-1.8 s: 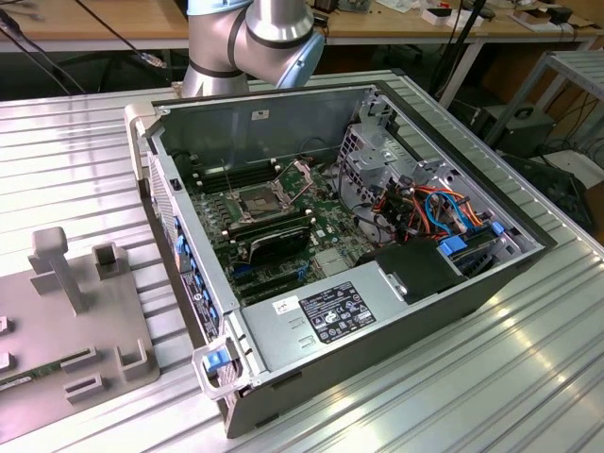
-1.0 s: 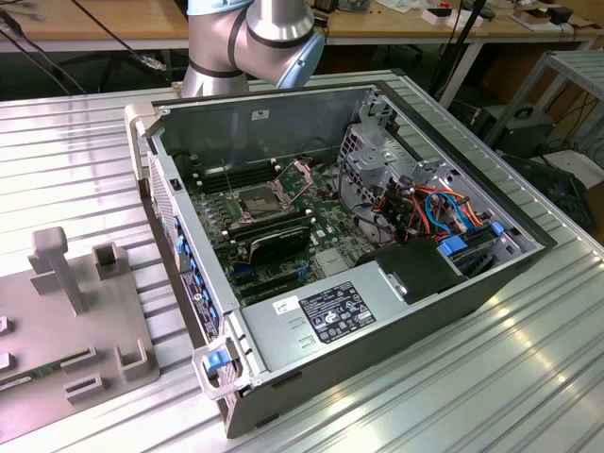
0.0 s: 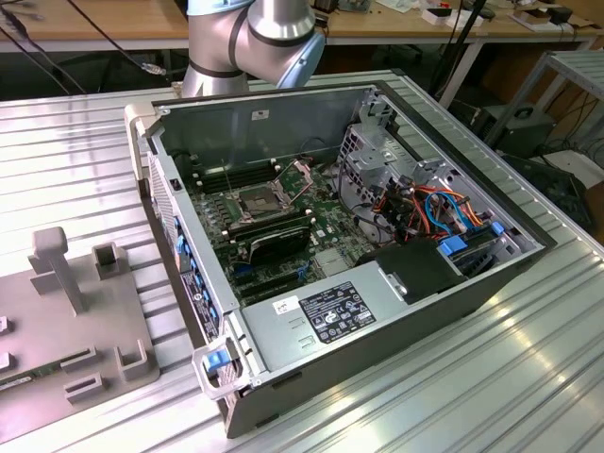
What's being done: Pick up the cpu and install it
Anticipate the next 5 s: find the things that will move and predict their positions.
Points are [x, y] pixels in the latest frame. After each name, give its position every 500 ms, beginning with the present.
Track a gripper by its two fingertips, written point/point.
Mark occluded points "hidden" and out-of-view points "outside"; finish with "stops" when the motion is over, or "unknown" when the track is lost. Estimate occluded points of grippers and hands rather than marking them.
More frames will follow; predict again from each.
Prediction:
square silver CPU: hidden hidden hidden hidden [0, 225] [4, 223] [9, 221] [26, 217] [43, 213] [57, 211] [70, 208]
gripper: outside outside outside outside [11, 221]/outside [29, 217]/outside [43, 214]/outside [57, 212]/outside [74, 208]/[16, 220] [87, 206]/[29, 217] [99, 203]/[44, 214]

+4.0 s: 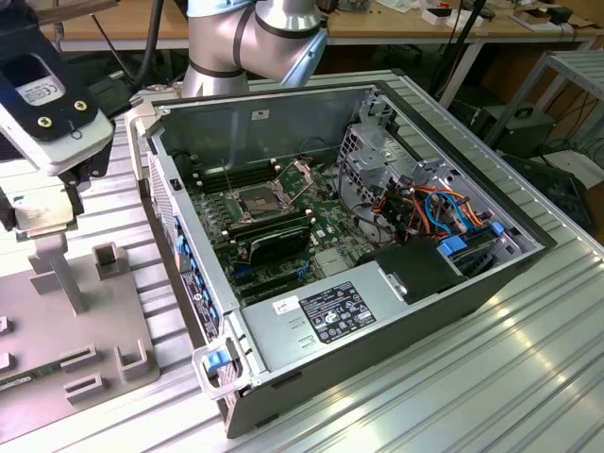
square silver CPU: [43, 213] [57, 211] [70, 208] [83, 206] [97, 203] [109, 200] [122, 198] [134, 196] [145, 193] [161, 190] [173, 187]
gripper: [74, 208]/[16, 220] [87, 206]/[29, 217] [99, 203]/[44, 214] [112, 200]/[57, 212] [123, 198]/[70, 209] [134, 196]/[82, 206] [145, 194]/[95, 204] [159, 191]/[109, 201] [170, 188]/[122, 198] [185, 185]/[138, 195] [194, 183]/[149, 193]

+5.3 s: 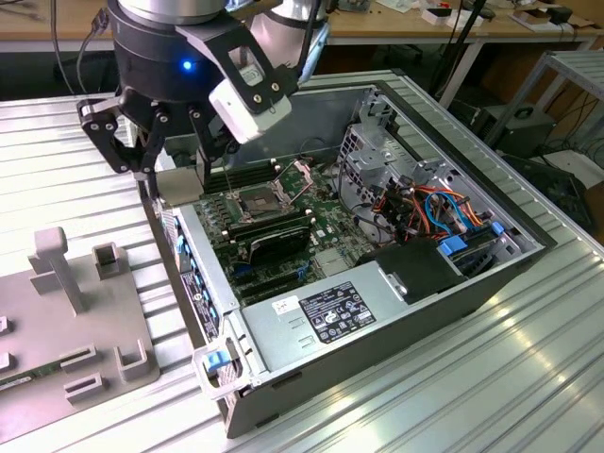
square silver CPU: [179, 186] [190, 184] [201, 181] [212, 179] [223, 177] [233, 175] [246, 173] [259, 171] [265, 169] [271, 168] [277, 166]
gripper: [201, 182]/[156, 191] [211, 180]/[167, 189] [222, 178]/[180, 187] [231, 176]/[190, 185] [240, 174]/[199, 183] [252, 172]/[212, 180] [262, 170]/[224, 178] [274, 167]/[237, 175] [284, 165]/[248, 173] [288, 164]/[252, 172] [294, 163]/[259, 171]

